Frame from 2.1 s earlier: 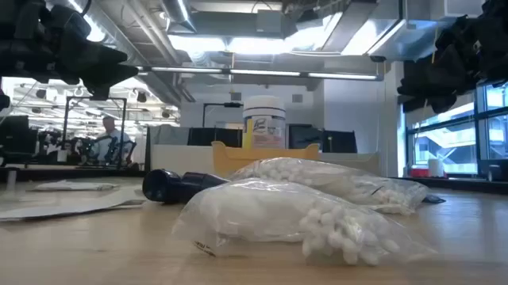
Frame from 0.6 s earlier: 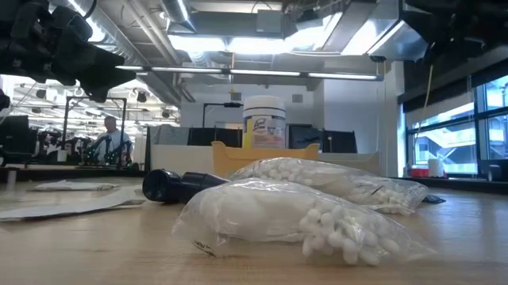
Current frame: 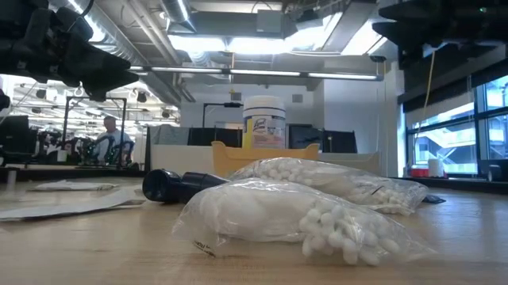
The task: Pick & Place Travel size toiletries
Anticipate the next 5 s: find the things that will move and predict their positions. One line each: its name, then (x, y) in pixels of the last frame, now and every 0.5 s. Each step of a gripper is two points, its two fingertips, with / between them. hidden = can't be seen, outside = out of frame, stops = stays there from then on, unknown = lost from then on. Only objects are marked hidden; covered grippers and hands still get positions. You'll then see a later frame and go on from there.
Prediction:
robot's right gripper: (376, 13)/(369, 27) (349, 39)/(348, 51) (342, 73)/(345, 81) (330, 108)/(335, 113) (350, 141)/(358, 144) (347, 155)/(360, 158) (346, 157)/(359, 159) (349, 180)/(362, 178) (354, 191)/(365, 189) (357, 192)/(365, 190) (358, 193)/(365, 191)

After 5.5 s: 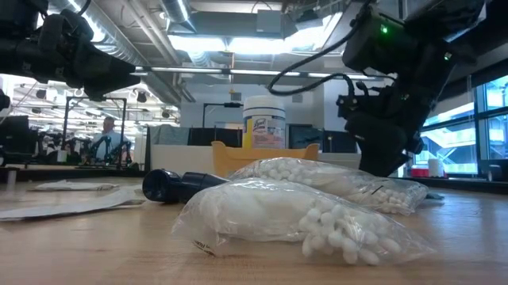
dark sachet: (410, 194) (367, 161) (325, 129) (309, 106) (313, 96) (302, 74) (270, 28) hidden hidden hidden hidden
robot's left gripper: (140, 81)/(135, 71) (141, 75)/(137, 62) (141, 73)/(136, 59) (141, 73)/(136, 59) (141, 73)/(136, 59) (142, 71)/(136, 59) (154, 59)/(147, 43) (181, 50)/(176, 29) (231, 28)/(229, 5) outside outside
robot's right gripper: (356, 189)/(362, 188) (304, 122)/(309, 126) (297, 97)/(302, 99) (298, 99)/(302, 100) (307, 74)/(312, 75) (290, 54)/(293, 61) outside outside outside outside outside

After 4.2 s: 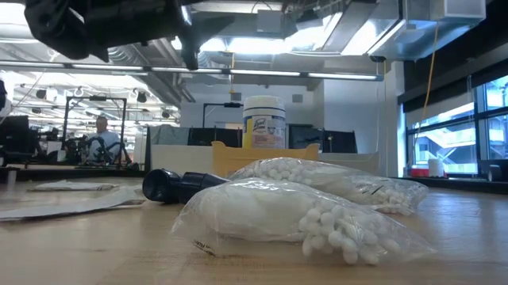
robot's left gripper: (235, 14)/outside outside outside outside outside outside outside outside outside outside (247, 23)/(247, 23)
robot's right gripper: outside outside outside outside outside outside outside outside outside/(361, 8) (371, 13)/(370, 16) (369, 19)/(369, 19)

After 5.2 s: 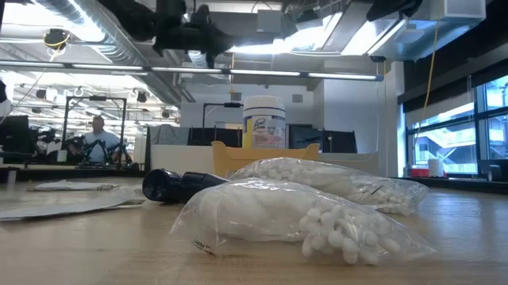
dark sachet: (252, 40) (229, 78) (200, 101) (189, 118) (176, 130) (178, 143) (177, 151) stops
robot's left gripper: (240, 42)/(240, 42) (218, 74)/(218, 73) (192, 90)/(192, 90) (184, 108)/(184, 108) (174, 119)/(174, 119) (176, 138)/(176, 138) (175, 145)/(175, 145) (179, 147)/(180, 147) (184, 123)/(188, 122) (194, 87)/(199, 84) (206, 44)/(209, 39)

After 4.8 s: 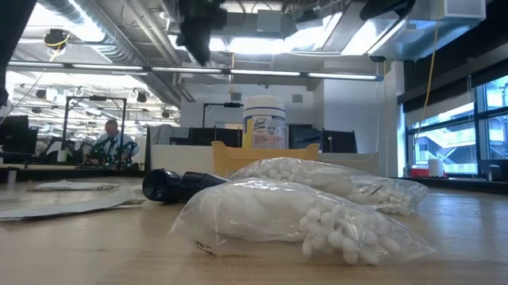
flat white packet: (70, 205) (70, 205) (70, 205) (70, 205) (70, 205) (70, 205) (70, 205) (70, 205) (69, 206) (76, 193) (96, 158)
robot's left gripper: (203, 63)/(207, 59) (205, 16)/(207, 10) (200, 2)/outside (181, 47)/(175, 43) (162, 79)/(158, 76) (155, 105)/(151, 95) (138, 115)/(134, 103) (132, 182)/(133, 175) (135, 201)/(137, 197) (136, 201)/(136, 199) (135, 201)/(135, 201)

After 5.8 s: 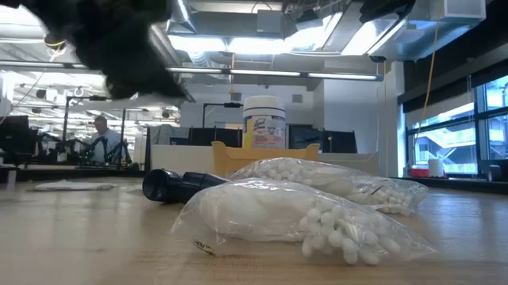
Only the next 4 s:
flat white packet: (129, 102) (175, 96) (222, 90) (240, 104) (243, 133) (245, 162) (245, 164) hidden hidden
robot's left gripper: (187, 95)/(187, 95) (255, 58)/(255, 57) (260, 64)/(260, 64) (257, 94)/(257, 94) (268, 120)/(268, 120) (265, 150)/(266, 150) (265, 151)/(265, 151) (269, 130)/(272, 132) (271, 70)/(274, 70)

